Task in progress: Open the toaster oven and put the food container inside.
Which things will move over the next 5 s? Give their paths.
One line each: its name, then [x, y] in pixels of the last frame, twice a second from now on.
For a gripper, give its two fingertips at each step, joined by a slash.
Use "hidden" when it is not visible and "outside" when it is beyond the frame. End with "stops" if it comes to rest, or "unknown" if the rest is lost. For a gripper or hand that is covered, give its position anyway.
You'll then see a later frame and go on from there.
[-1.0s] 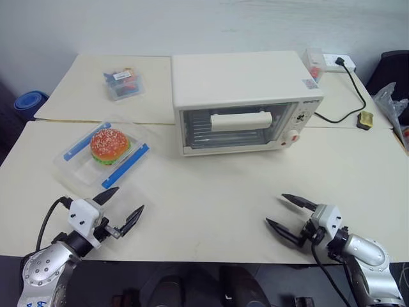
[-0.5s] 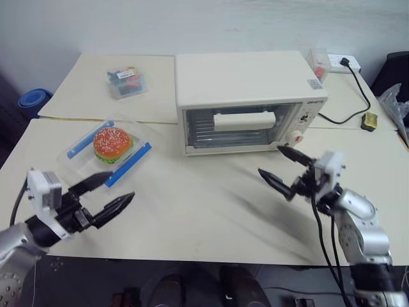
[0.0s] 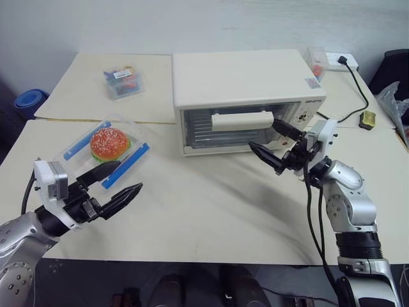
glass toaster oven door with white handle: [238, 126] [242, 152] [242, 160] [240, 171] [238, 178] stops
clear food container with blue clips: [105, 156] [105, 156] [105, 156] [105, 156] [105, 156] [105, 156] [105, 156] [103, 159] [97, 159] [171, 166] [219, 169]
toy sesame hamburger: [111, 146] [111, 146] [111, 146] [111, 146] [111, 146] [111, 146] [111, 146] [111, 150] [104, 158] [174, 166] [217, 167]
left gripper: [121, 162]/[142, 184] [132, 148]/[146, 163] [172, 148]/[173, 150] [202, 166]/[203, 168] [187, 173]/[194, 183] [13, 216]/[48, 216] [52, 166]/[54, 169] [73, 168]/[75, 171] [63, 164]/[64, 166] [133, 153]/[134, 157] [181, 151]/[182, 154]
right gripper: [269, 120]/[249, 142] [262, 157]/[246, 187] [270, 167]/[254, 197] [285, 184]/[272, 213] [288, 154]/[273, 185] [249, 164]/[245, 200] [243, 155]/[238, 195] [245, 157]/[238, 195] [248, 164]/[240, 200] [271, 170]/[261, 203] [275, 167]/[261, 200]

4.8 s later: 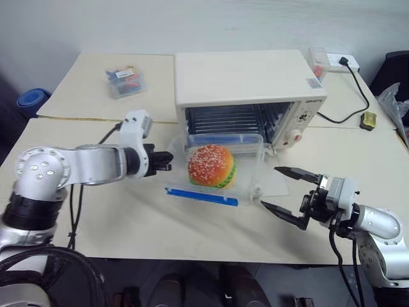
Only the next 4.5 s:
glass toaster oven door with white handle: [238, 178] [238, 178] [238, 178] [238, 178] [238, 178] [238, 178] [238, 178] [238, 178] [233, 174] [239, 125]
clear food container with blue clips: [215, 168] [225, 169] [226, 166] [228, 165] [236, 151] [238, 134] [235, 123] stops
toy sesame hamburger: [212, 166] [223, 168] [226, 166] [229, 165] [237, 150] [240, 130] [236, 116] [237, 118] [230, 116] [233, 117]
left gripper: [172, 155]/[173, 158] [195, 145]/[196, 148] [166, 168]/[167, 171] [177, 182]/[178, 185] [204, 176]/[205, 178] [210, 159]/[211, 161] [203, 148]/[204, 150] [154, 190]/[155, 224] [150, 170]/[157, 205] [132, 146]/[150, 171]
right gripper: [274, 168]/[261, 201] [275, 166]/[261, 199] [286, 193]/[281, 210] [267, 204]/[265, 210] [251, 181]/[250, 183] [245, 153]/[244, 156] [235, 141]/[235, 143] [303, 171]/[302, 173] [281, 180]/[280, 183] [291, 117]/[289, 120]

